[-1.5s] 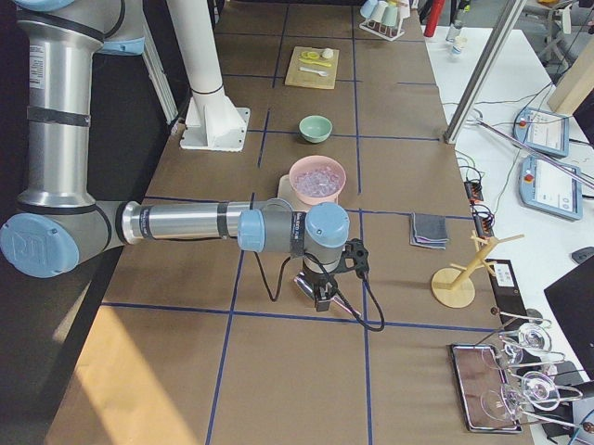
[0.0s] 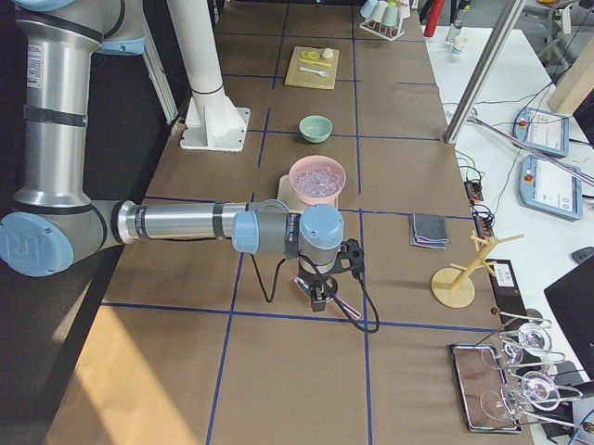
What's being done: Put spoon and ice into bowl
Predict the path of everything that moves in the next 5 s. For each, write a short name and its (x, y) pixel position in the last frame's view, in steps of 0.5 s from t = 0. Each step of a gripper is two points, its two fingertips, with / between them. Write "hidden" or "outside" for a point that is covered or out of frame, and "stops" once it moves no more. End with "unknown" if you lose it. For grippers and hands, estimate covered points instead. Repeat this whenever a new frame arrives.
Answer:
white spoon: (315, 71) (315, 71) (315, 71) (315, 71) (315, 71) (315, 71) (317, 75) (320, 81) (319, 97) (316, 115) (312, 122)
robot's left gripper: (318, 1)/(315, 6) (322, 27)/(318, 32) (321, 58)/(314, 66) (318, 69)/(311, 77) (315, 73)/(312, 77) (314, 74)/(313, 76) (314, 74)/(313, 76) (320, 84)/(319, 85) (323, 105)/(323, 106) (317, 117)/(317, 118) (315, 118)/(316, 120)

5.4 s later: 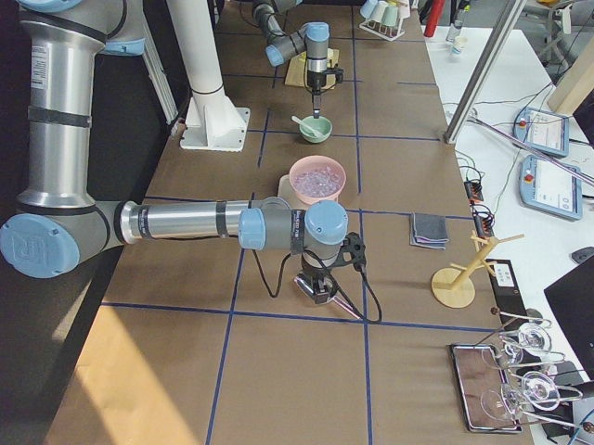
clear ice cube: (314, 184) hidden hidden hidden (314, 184) (314, 184) (317, 183) (320, 181) (316, 162) (309, 138) (312, 137)
robot's left gripper: (315, 114)/(315, 121) (314, 98)/(314, 105) (321, 71)/(321, 77) (321, 46)/(320, 53) (320, 35)/(318, 42) stops
robot's right gripper: (310, 265)/(316, 296) (321, 230)/(325, 259) (336, 190)/(334, 215) (339, 172)/(330, 193) (327, 169)/(316, 186) (323, 173)/(312, 189) (323, 177)/(315, 190) (324, 180)/(319, 188) (322, 166)/(320, 170) (310, 129)/(308, 134) (311, 118)/(309, 122)

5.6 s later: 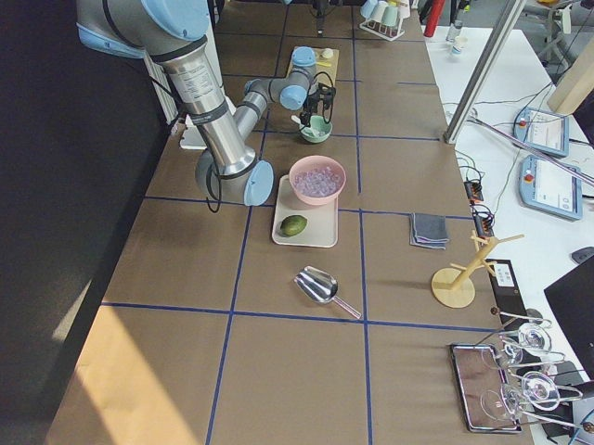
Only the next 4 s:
robot's left gripper: (319, 32)/(318, 39) (319, 30)/(317, 38) (323, 19)/(319, 26) outside/(322, 6) outside outside stops
robot's right gripper: (313, 115)/(308, 126) (323, 120)/(314, 137) (322, 155)/(316, 176) (325, 196)/(325, 220) (326, 231)/(329, 258) (322, 247)/(328, 275) (319, 252)/(325, 281) (308, 265)/(314, 295) (303, 267)/(307, 298)

